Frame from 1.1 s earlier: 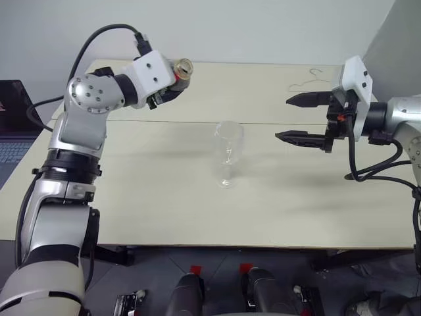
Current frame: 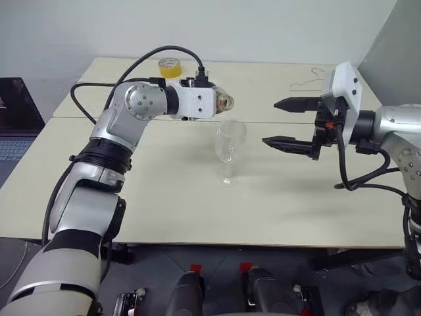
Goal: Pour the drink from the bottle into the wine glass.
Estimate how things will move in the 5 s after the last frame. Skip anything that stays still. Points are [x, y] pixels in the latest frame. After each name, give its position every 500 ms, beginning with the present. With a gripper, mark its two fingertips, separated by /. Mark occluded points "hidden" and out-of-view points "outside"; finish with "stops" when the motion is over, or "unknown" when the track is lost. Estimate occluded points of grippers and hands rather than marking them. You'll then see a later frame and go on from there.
plastic cola bottle: [203, 97] [205, 97] [207, 97] [209, 95] [212, 88] [210, 89] [207, 84] [185, 77] [154, 97] [136, 127] [138, 130]
left gripper: [198, 83]/[199, 105] [203, 83]/[200, 104] [208, 83]/[200, 103] [212, 82]/[201, 101] [216, 75]/[203, 93] [213, 75]/[201, 94] [208, 70]/[201, 92] [174, 71]/[198, 83] [143, 99]/[167, 101] [125, 131]/[149, 131] [123, 130]/[149, 129]
right gripper: [274, 105]/[262, 140] [272, 106]/[260, 139] [272, 106]/[260, 140] [271, 107]/[259, 140] [270, 107]/[258, 140] [269, 107]/[258, 141] [268, 108]/[257, 142] [266, 111]/[255, 145] [254, 120]/[246, 153] [243, 127]/[237, 161] [243, 127]/[237, 161]

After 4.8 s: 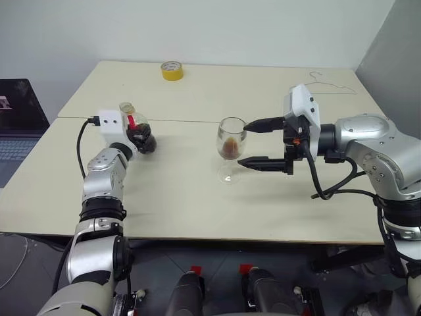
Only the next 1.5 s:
left gripper: [127, 133]/[151, 132] [117, 124]/[147, 125] [104, 109]/[136, 117] [103, 84]/[136, 100]
right gripper: [243, 128]/[237, 161] [243, 127]/[237, 161] [257, 120]/[249, 152] [294, 101]/[280, 126]

